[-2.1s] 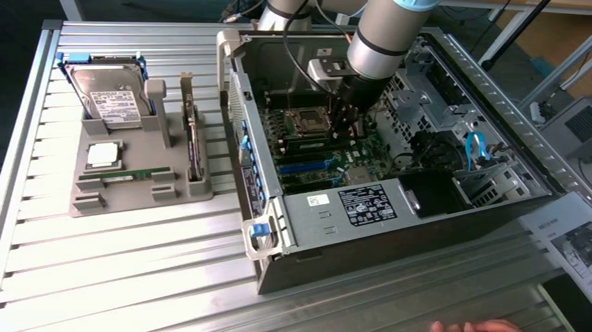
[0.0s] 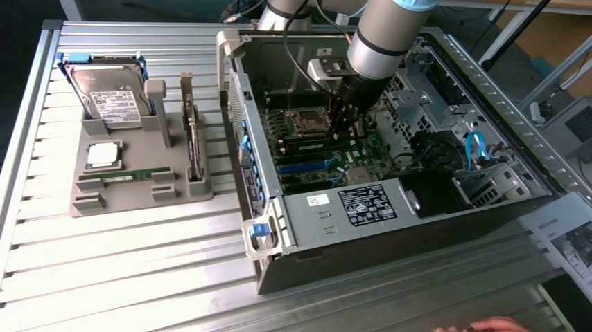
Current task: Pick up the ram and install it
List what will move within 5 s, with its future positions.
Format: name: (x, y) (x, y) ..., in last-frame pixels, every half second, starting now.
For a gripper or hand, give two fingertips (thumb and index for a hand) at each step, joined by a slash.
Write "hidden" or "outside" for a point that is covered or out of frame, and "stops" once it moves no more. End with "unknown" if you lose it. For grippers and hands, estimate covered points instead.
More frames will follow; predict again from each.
black robot gripper: (331, 141)/(330, 138) (332, 138)/(331, 136) (332, 136)/(331, 133) (333, 133)/(332, 130) (334, 130)/(333, 127) (335, 126)/(334, 123) (337, 121)/(336, 118) (338, 117)/(337, 114) (340, 114)/(339, 111) (340, 111)/(339, 108) (341, 108)/(340, 106)

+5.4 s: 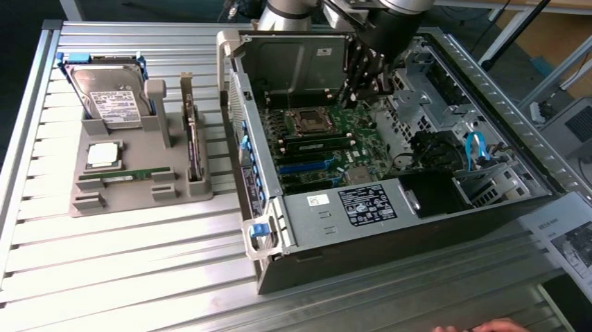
black robot gripper: (342, 106)/(341, 103) (343, 104)/(342, 101) (344, 103)/(343, 100) (344, 102)/(343, 100) (344, 102)/(343, 100) (346, 102)/(345, 100) (347, 102)/(346, 100) (348, 102)/(347, 100) (350, 102)/(349, 99) stops
human hand: (474, 329)/(437, 329) (478, 329)/(444, 329) (498, 329)/(480, 329) (494, 327)/(462, 329) (486, 326)/(437, 328) (481, 326)/(437, 328) (476, 327)/(437, 328) (472, 328)/(437, 328) stops

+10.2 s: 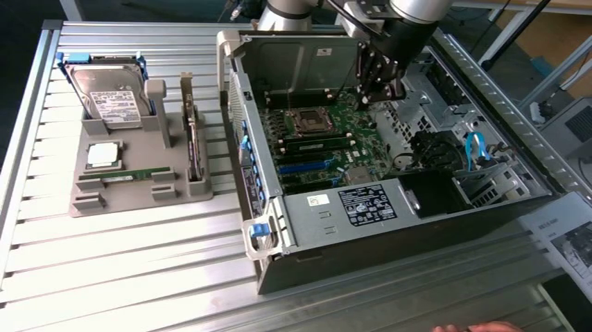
black robot gripper: (354, 111)/(353, 108) (354, 112)/(353, 109) (354, 113)/(353, 110) (353, 114)/(352, 111) (353, 115)/(352, 112) (352, 116)/(352, 113) (352, 117)/(352, 114) (352, 118)/(351, 115) (351, 120)/(350, 117) stops

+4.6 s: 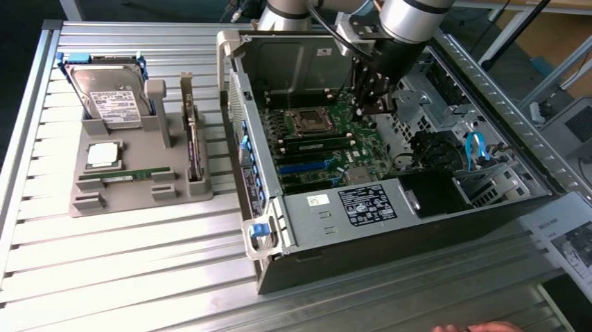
black robot gripper: (351, 122)/(350, 119) (350, 123)/(349, 121) (349, 125)/(348, 123) (348, 127)/(347, 125) (348, 129)/(347, 126) (347, 131)/(346, 128) (347, 132)/(346, 130) stops

